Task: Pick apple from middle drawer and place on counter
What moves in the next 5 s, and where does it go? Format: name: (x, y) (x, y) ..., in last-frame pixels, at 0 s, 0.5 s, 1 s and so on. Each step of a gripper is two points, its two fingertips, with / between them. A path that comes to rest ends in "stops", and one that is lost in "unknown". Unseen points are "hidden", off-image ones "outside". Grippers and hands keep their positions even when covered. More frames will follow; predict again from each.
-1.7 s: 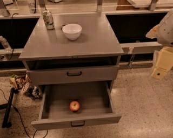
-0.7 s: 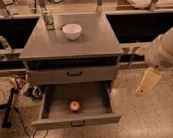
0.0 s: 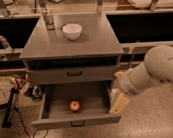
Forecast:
robot gripper with yellow fingers: (112, 113)/(115, 75) (111, 112)/(115, 74) (107, 112)/(112, 76) (101, 112)/(108, 79) (94, 112)/(102, 80) (87, 112)/(96, 82) (82, 112)/(90, 85) (79, 112)/(87, 86) (79, 112)/(87, 87) (79, 113)/(87, 88) (76, 112)/(85, 89)

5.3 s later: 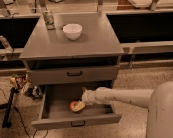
red apple: (75, 106) (75, 106) (75, 106) (75, 106) (75, 105) (75, 105) (75, 105) (77, 102) (81, 96) (82, 95) (82, 94)
robot gripper with yellow fingers: (73, 110)/(83, 88) (70, 111)/(79, 90) (69, 112)/(78, 92) (70, 113)/(79, 93) (71, 112)/(79, 95) (72, 110)/(78, 98) (73, 110)/(78, 99) (75, 108)/(80, 97) (78, 102)/(84, 91) (79, 101)/(85, 89) (80, 100)/(85, 88)

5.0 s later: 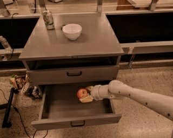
red apple: (82, 94) (86, 88) (88, 83) (90, 80) (94, 78) (104, 75) (103, 71) (103, 59) (106, 47) (103, 42) (101, 40)
robot gripper with yellow fingers: (80, 100)/(85, 88) (84, 94)/(89, 82) (85, 90)/(91, 77) (87, 88)/(93, 74) (90, 87)/(96, 71) (100, 85)/(105, 67) (100, 80)/(105, 63) (101, 67)/(105, 51) (103, 55)/(106, 40) (101, 49)/(105, 35) (100, 47)/(103, 34)

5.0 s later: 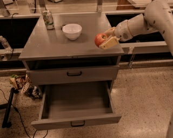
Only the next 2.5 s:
red apple: (101, 40) (100, 42) (100, 43) stops
robot gripper with yellow fingers: (100, 47)/(103, 34) (99, 48)/(102, 35) (99, 49)/(101, 36) (100, 50)/(103, 36) (103, 52)/(107, 34) (105, 53)/(109, 32)

